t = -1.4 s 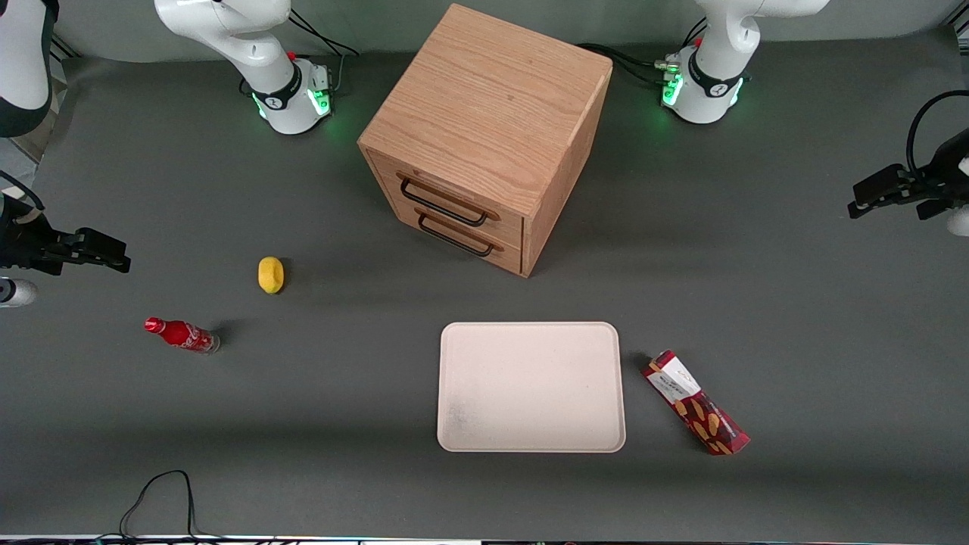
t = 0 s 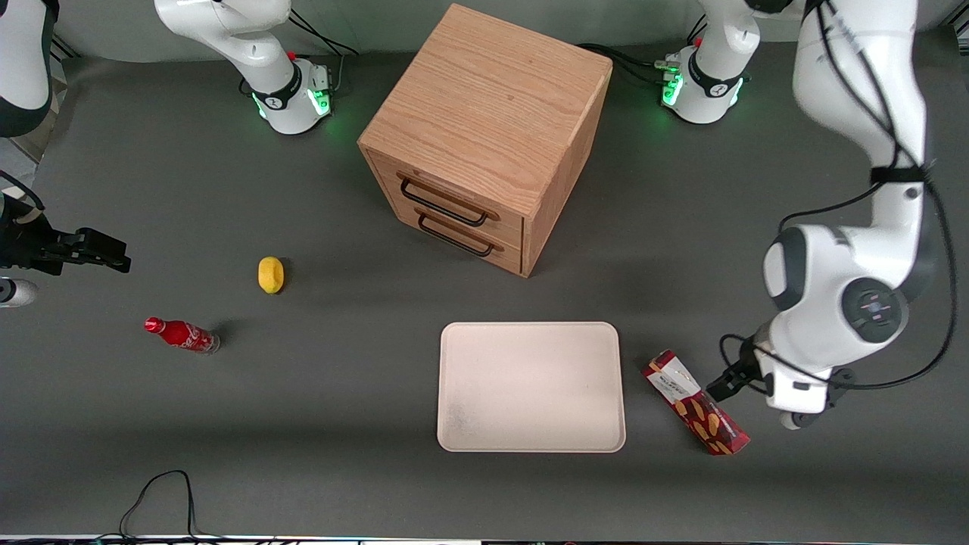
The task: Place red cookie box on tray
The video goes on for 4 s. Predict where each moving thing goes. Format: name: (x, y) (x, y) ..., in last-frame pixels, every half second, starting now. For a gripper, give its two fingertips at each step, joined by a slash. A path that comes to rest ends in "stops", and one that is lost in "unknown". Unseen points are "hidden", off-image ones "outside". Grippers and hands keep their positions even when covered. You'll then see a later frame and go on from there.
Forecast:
red cookie box: (697, 403) (697, 403) (701, 402) (682, 396) (647, 388) (612, 380) (598, 377) stops
right gripper: (715, 401)/(707, 389) (691, 415)/(707, 399) (695, 411)/(717, 395) (674, 404)/(698, 392) (637, 397)/(661, 390) (600, 389)/(625, 387) (632, 349)/(651, 344) (712, 286)/(722, 272) (793, 223)/(792, 200)

